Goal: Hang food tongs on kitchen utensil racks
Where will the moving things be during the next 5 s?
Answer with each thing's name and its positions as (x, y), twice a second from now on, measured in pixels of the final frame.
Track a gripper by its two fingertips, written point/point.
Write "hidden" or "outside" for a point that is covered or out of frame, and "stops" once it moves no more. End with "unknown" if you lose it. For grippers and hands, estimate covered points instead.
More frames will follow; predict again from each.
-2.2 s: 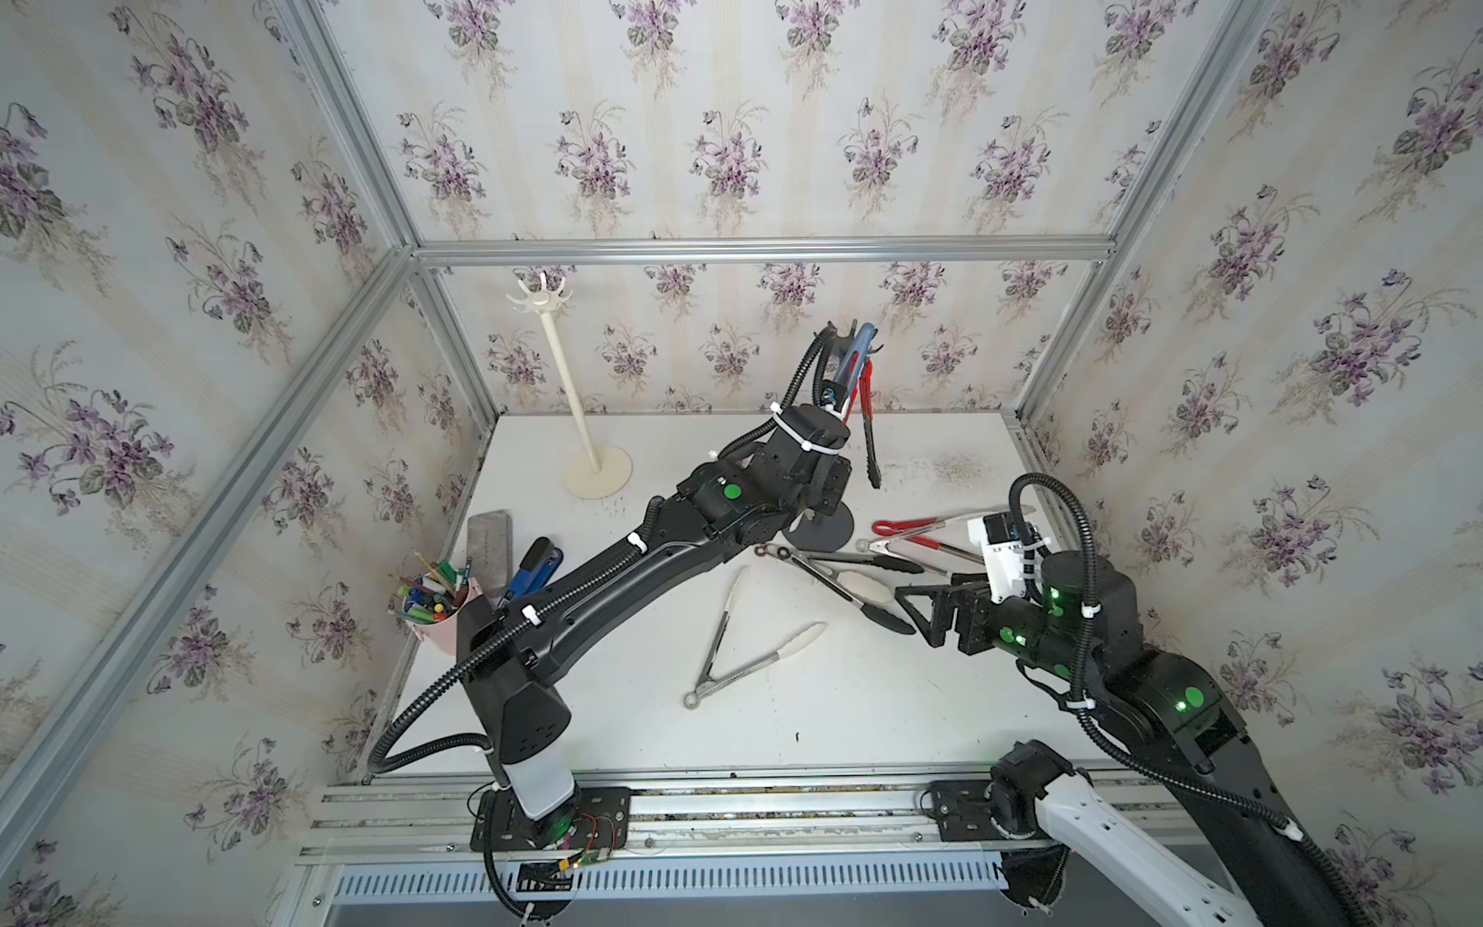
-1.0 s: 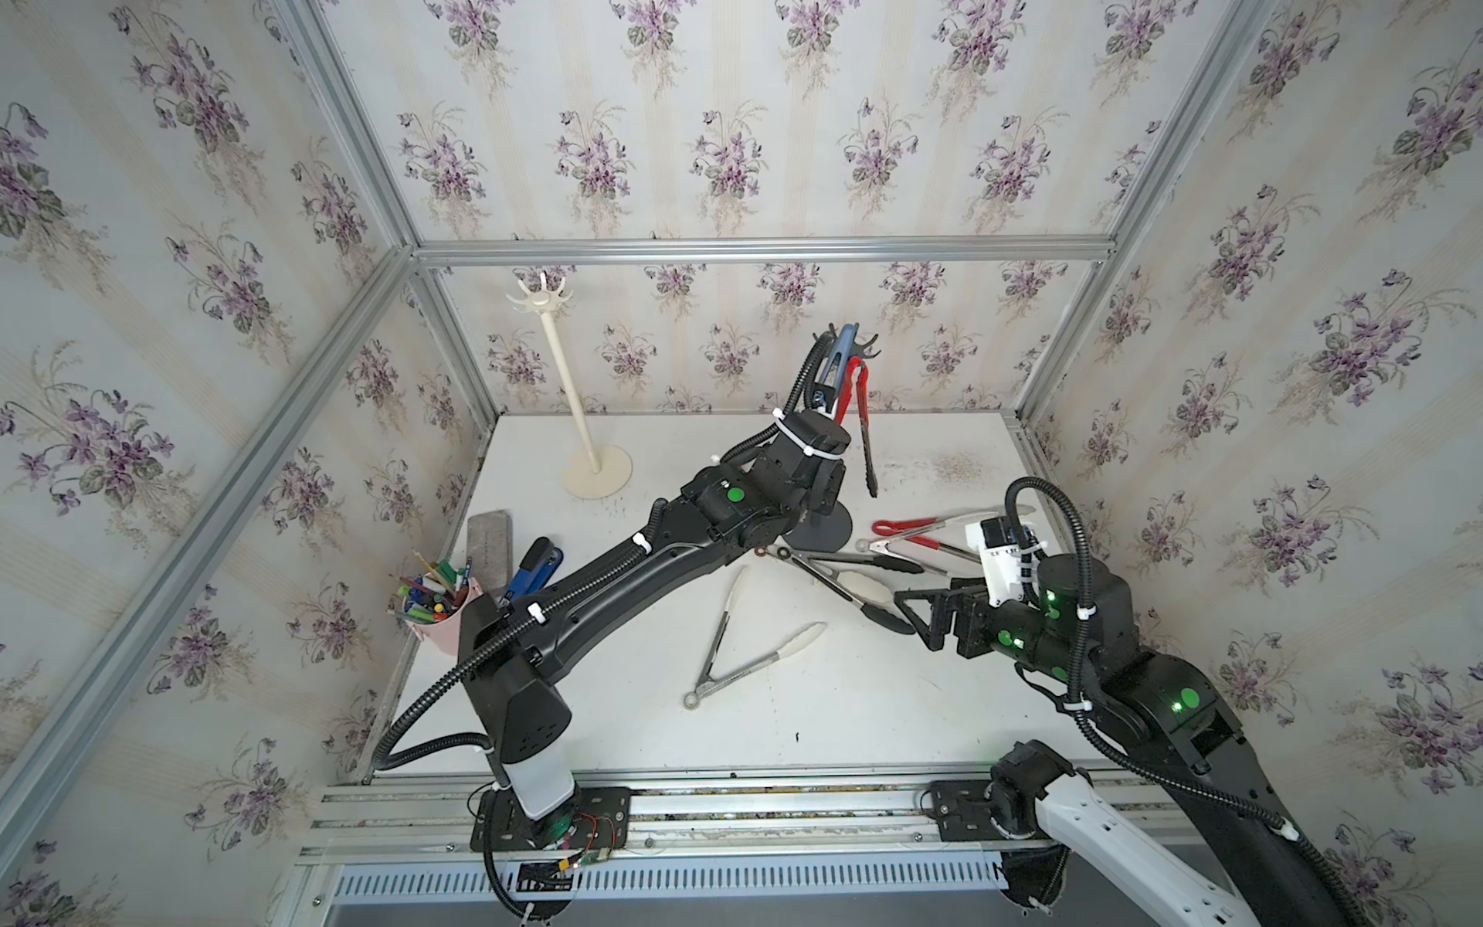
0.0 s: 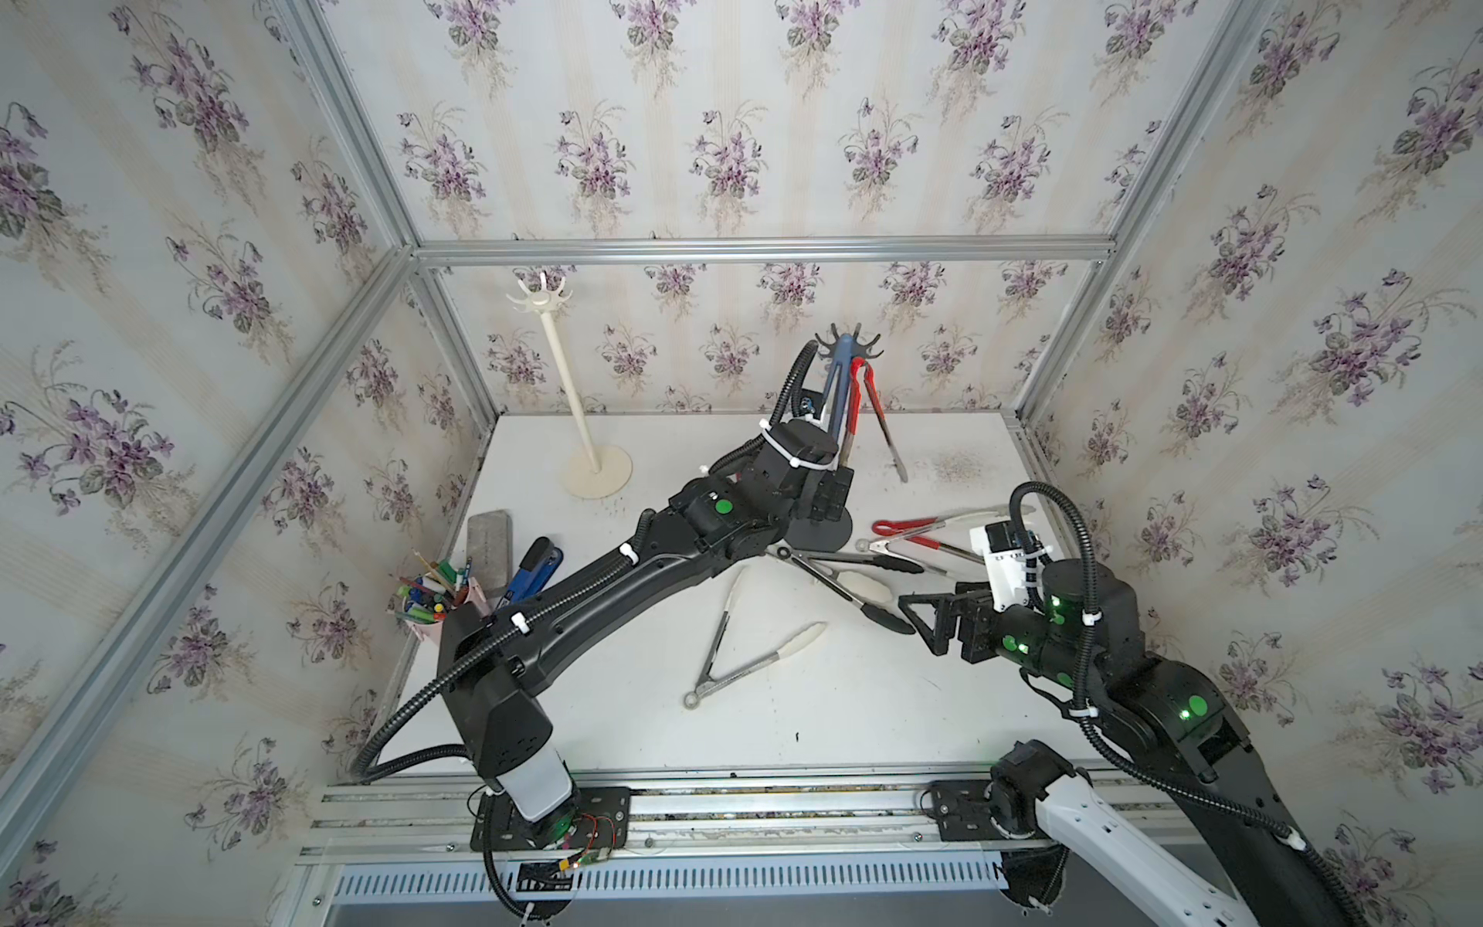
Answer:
robot's left gripper: (777, 453)/(839, 472) (730, 463)/(801, 482) (686, 499)/(756, 519) (651, 543)/(720, 563) (630, 561)/(699, 580) (615, 577)/(683, 596) (594, 587)/(663, 606) (578, 597)/(648, 615) (574, 602)/(643, 622) stops
robot's right gripper: (902, 599)/(954, 589) (890, 611)/(943, 604) (878, 617)/(929, 611) (869, 619)/(918, 619) (855, 612)/(900, 612) (825, 616)/(859, 607) (816, 612)/(844, 596) (819, 604)/(841, 587) (815, 599)/(831, 584) (822, 592)/(829, 586) (821, 575)/(823, 573)

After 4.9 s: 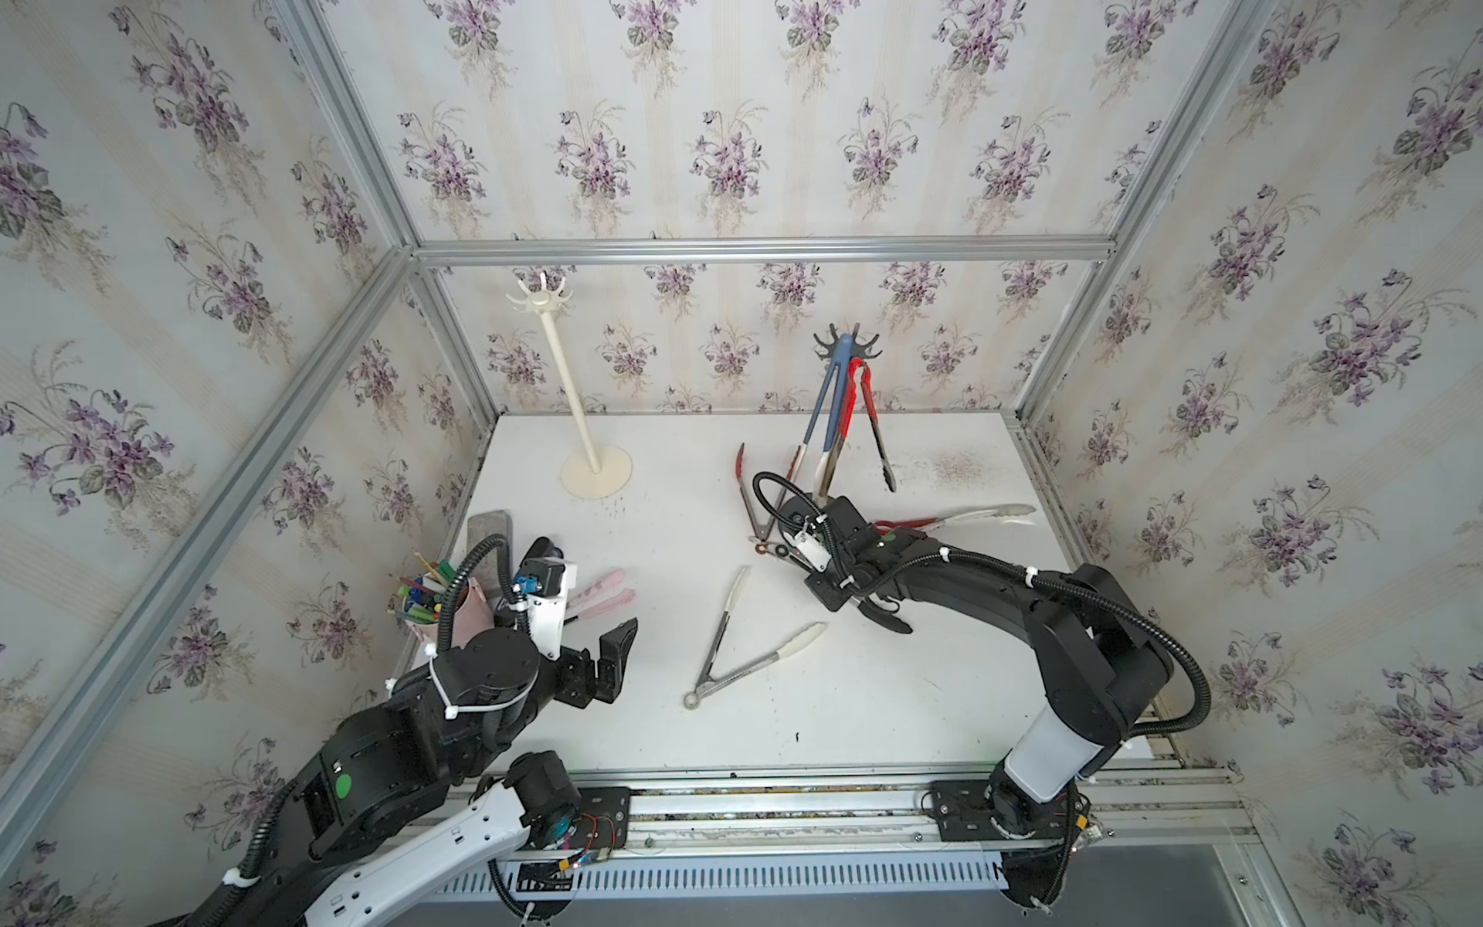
black-tipped tongs: (860, 582) (860, 582) (860, 582) (860, 582) (860, 582) (858, 583) (861, 579) (870, 571) (879, 559) (888, 546) (897, 524)
robot's left gripper: (568, 603)/(637, 624) (567, 606)/(636, 626) (561, 612)/(630, 632) (558, 616)/(627, 634) (559, 620)/(628, 638) (557, 622)/(626, 639) (556, 622)/(625, 639) (556, 622)/(625, 639) (561, 622)/(630, 638) (586, 602)/(654, 623) (603, 579)/(669, 609)
robot's right gripper: (822, 579)/(824, 577) (819, 577)/(829, 567) (807, 575)/(819, 563) (822, 582)/(834, 571) (831, 593)/(842, 583) (834, 591)/(840, 586) (835, 579)/(839, 576) (836, 571)/(840, 568) (847, 557)/(852, 554) (860, 548)/(864, 545) (876, 532)/(881, 528)

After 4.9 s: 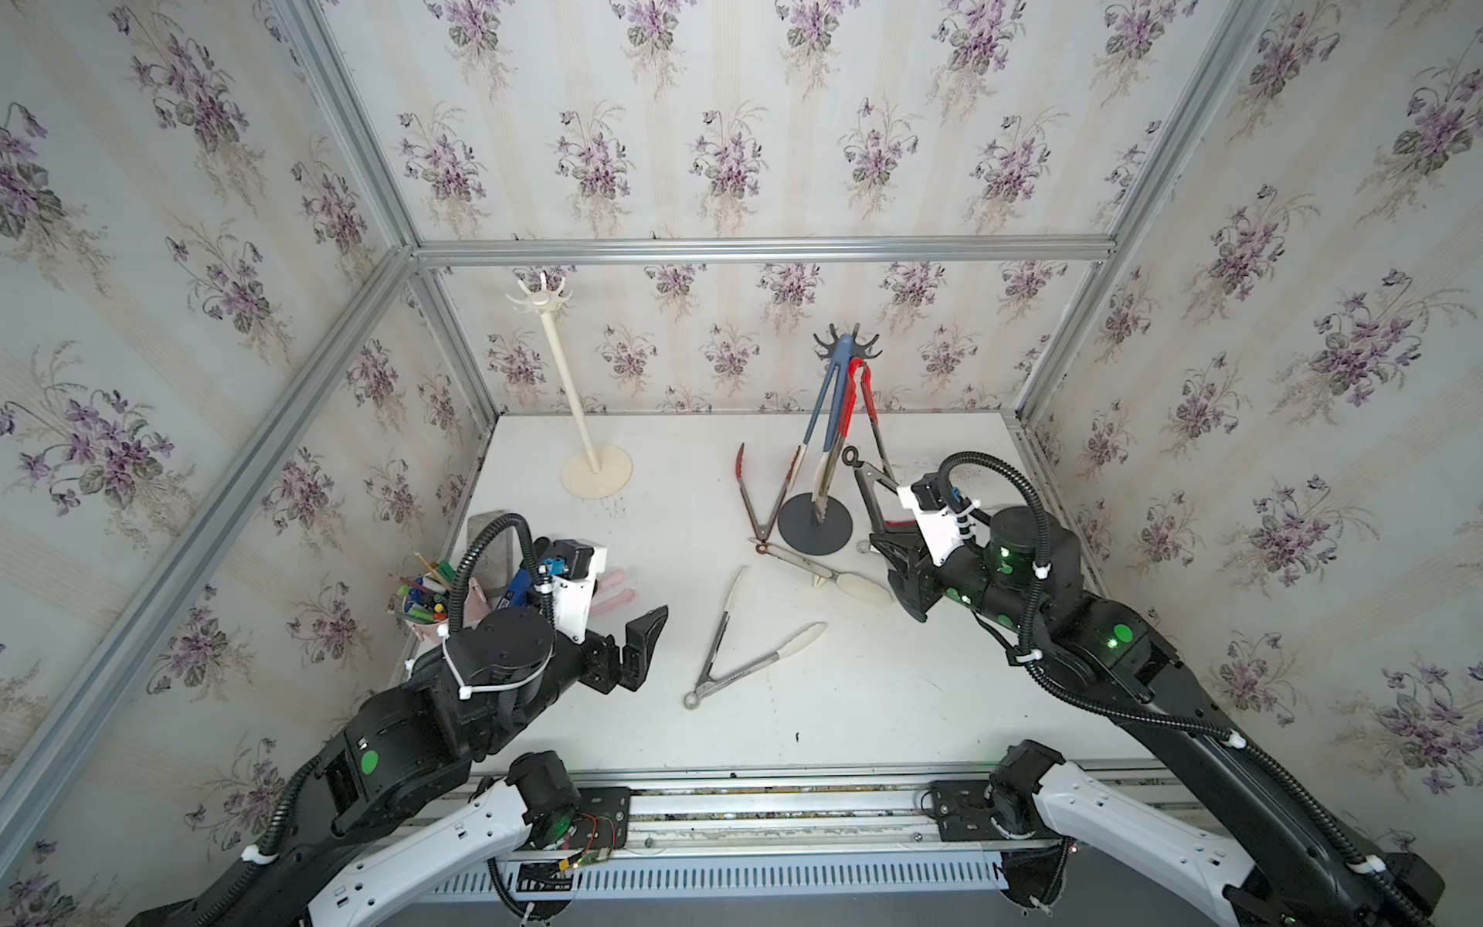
black-tipped tongs: (897, 528) (899, 508) (969, 450) (950, 445) (943, 443) (938, 431) (934, 424) (925, 422) (911, 422) stops
robot's left gripper: (601, 584)/(667, 611) (614, 564)/(679, 605) (674, 561)/(730, 610) (655, 562)/(713, 609) (652, 560)/(710, 608) (658, 559)/(715, 609) (654, 561)/(713, 609) (654, 563)/(712, 610) stops
robot's right gripper: (875, 535)/(879, 531) (873, 510)/(878, 507) (941, 456)/(946, 454) (927, 448)/(930, 445) (924, 449)/(925, 445) (926, 434)/(927, 431) (923, 425)/(923, 423) (912, 420)/(913, 418) (899, 422)/(899, 419) stops

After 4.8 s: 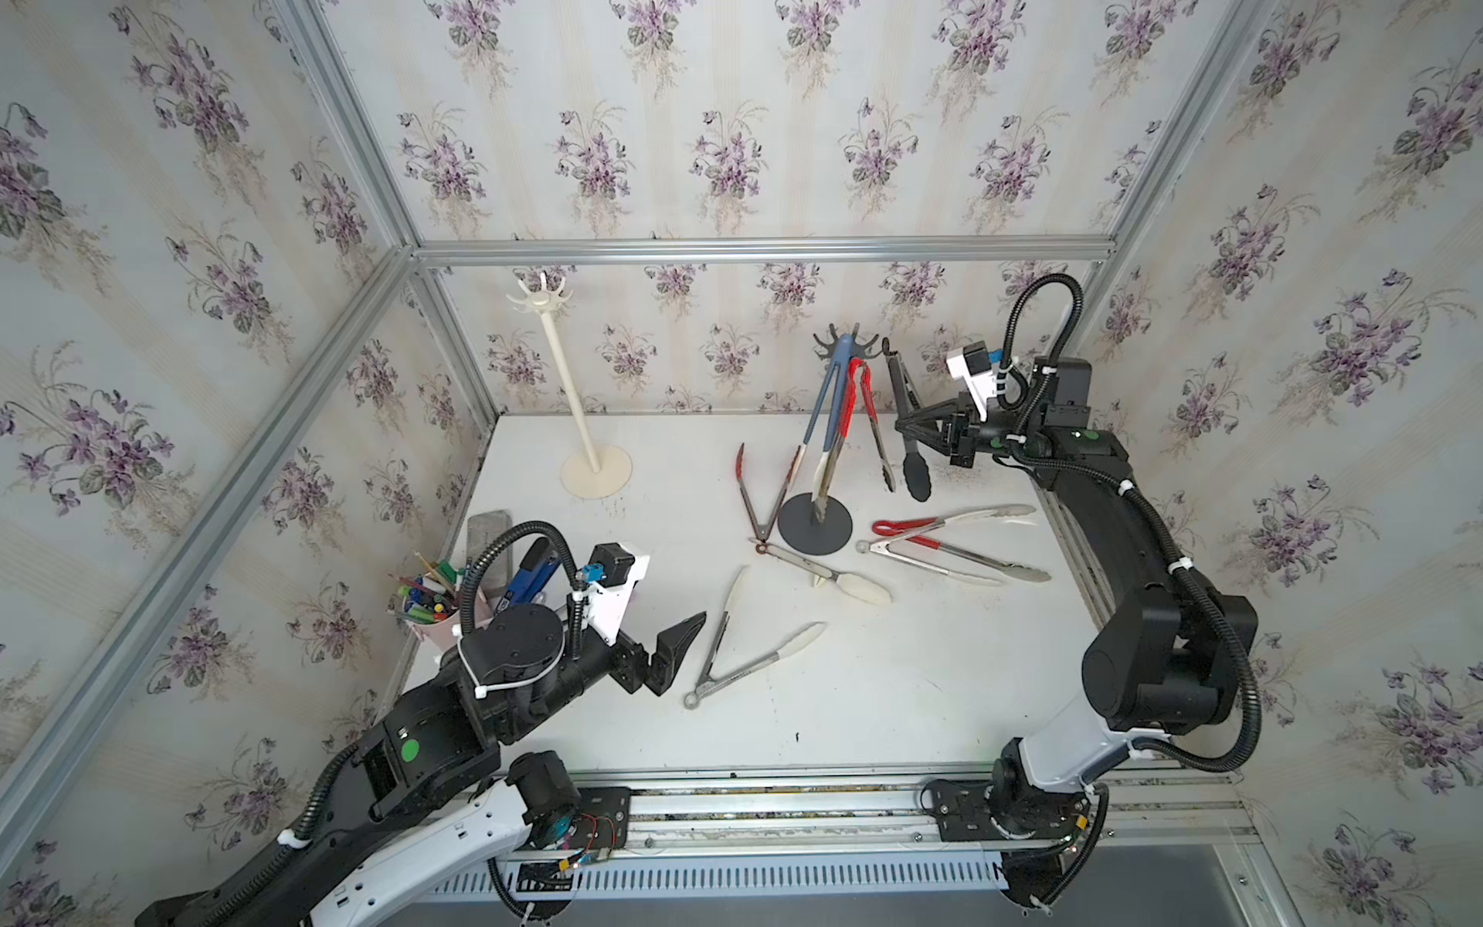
black-tipped tongs: (908, 422) (904, 426) (899, 431) (894, 436) (871, 429) stops
robot's left gripper: (647, 570)/(705, 616) (646, 571)/(704, 616) (643, 572)/(702, 616) (644, 572)/(702, 616) (648, 571)/(707, 615) (652, 571)/(711, 611) (665, 577)/(726, 610) (680, 581)/(740, 610) (685, 596)/(743, 621) (688, 618)/(739, 635) (693, 629)/(736, 642)
robot's right gripper: (898, 423)/(898, 420) (892, 430)/(893, 428) (883, 433)/(884, 431) (883, 438)/(883, 435) (885, 451)/(895, 435) (892, 471)/(913, 449) (904, 477)/(931, 452) (922, 477)/(961, 467) (921, 502)/(960, 499) (919, 506)/(957, 501) (912, 523)/(951, 507)

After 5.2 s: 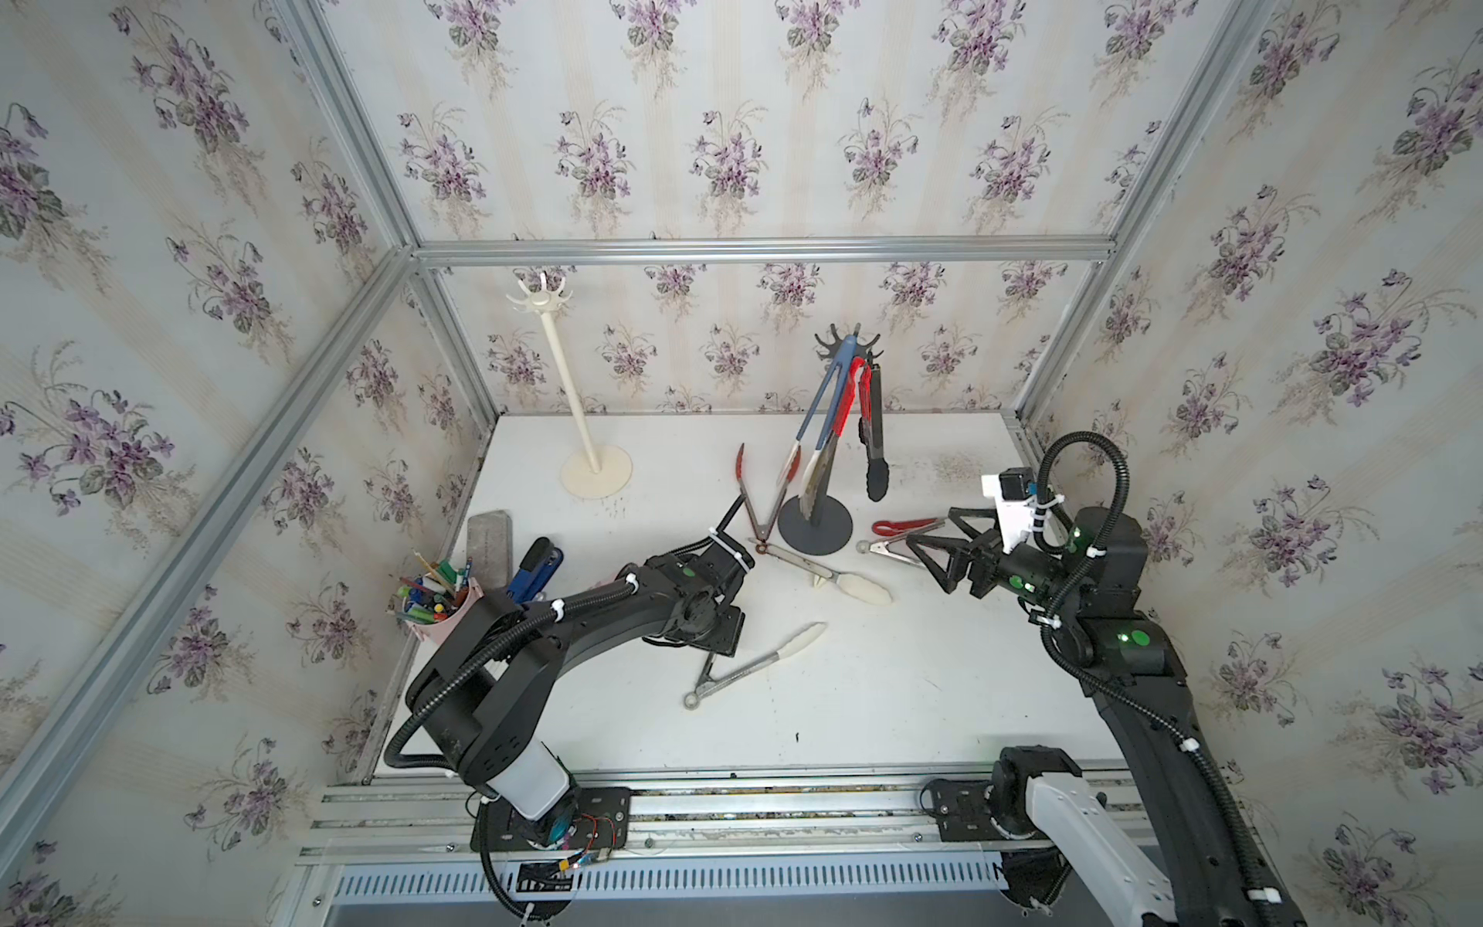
steel tongs with white tips: (744, 644) (743, 644) (736, 640) (723, 631) (725, 620) stops
robot's left gripper: (694, 632)/(731, 642) (709, 635)/(722, 637) (708, 636)/(714, 636) (698, 637)/(703, 634) (704, 635)/(708, 630) (695, 645)/(722, 592) (679, 597)/(727, 560) (678, 570)/(732, 594) (692, 590)/(713, 643) (698, 600)/(709, 654) (711, 607)/(718, 648)
robot's right gripper: (911, 537)/(949, 514) (910, 562)/(945, 532) (907, 561)/(942, 532) (903, 559)/(936, 530) (894, 565)/(925, 533) (892, 569)/(923, 536) (892, 571)/(924, 538) (892, 577)/(922, 543) stops

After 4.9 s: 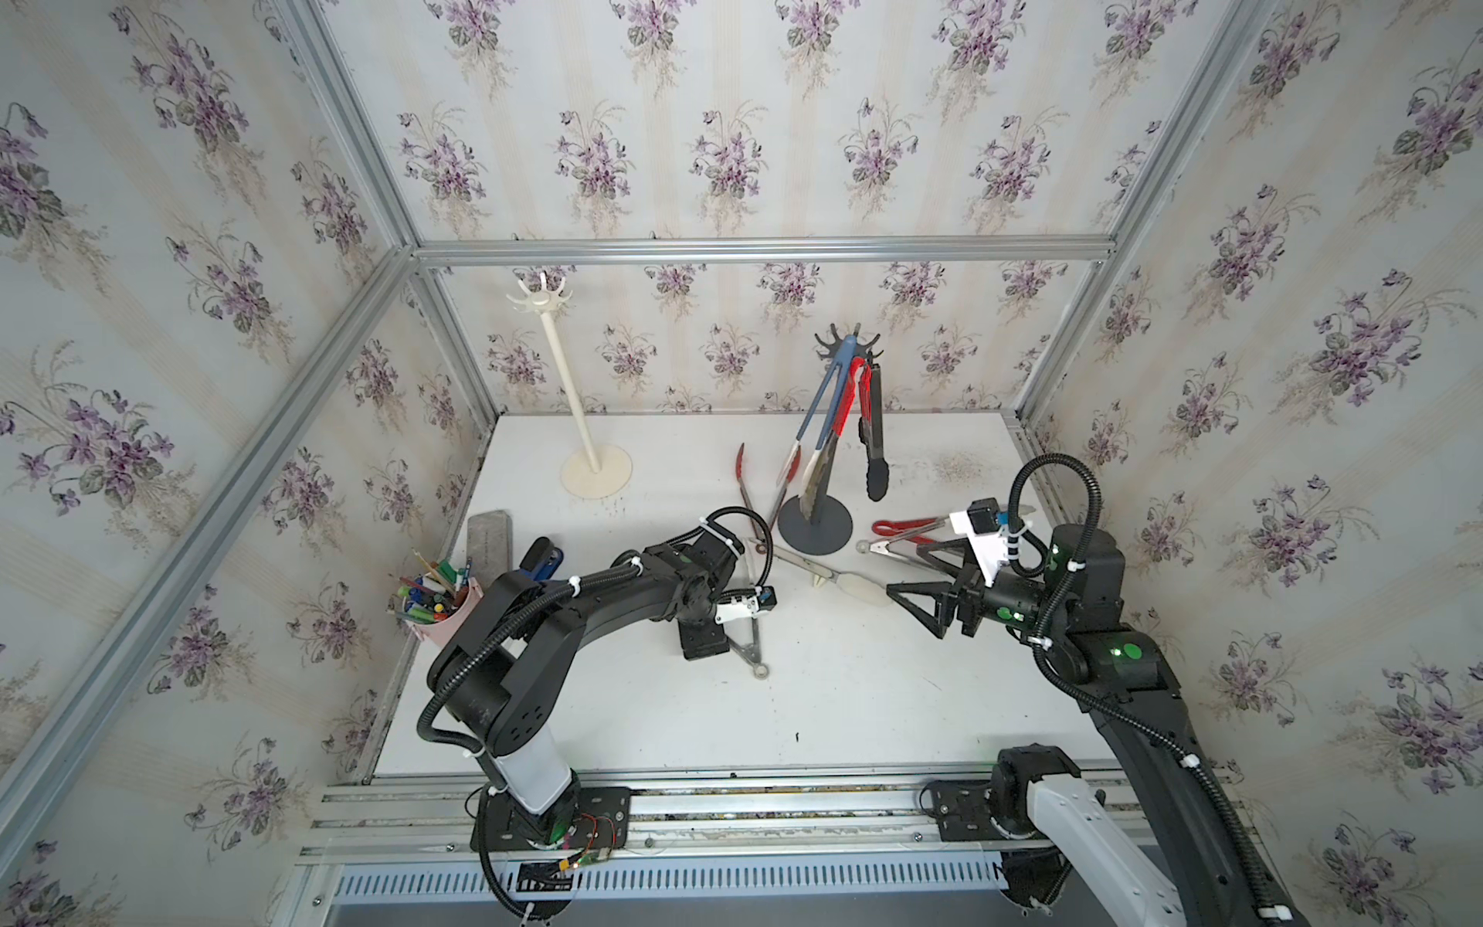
steel tongs with white tips: (725, 614) (719, 610) (715, 607) (709, 613) (701, 623) (705, 612) (710, 578) (709, 511) (721, 472) (735, 445) (749, 436)
robot's left gripper: (708, 608)/(715, 652) (722, 624)/(725, 640) (725, 622)/(730, 641) (728, 628)/(731, 638) (727, 633)/(729, 638) (735, 619)/(737, 625) (739, 577)/(742, 582) (734, 504)/(738, 508) (739, 459)/(743, 463) (759, 435)/(762, 438) (776, 420)/(779, 423)

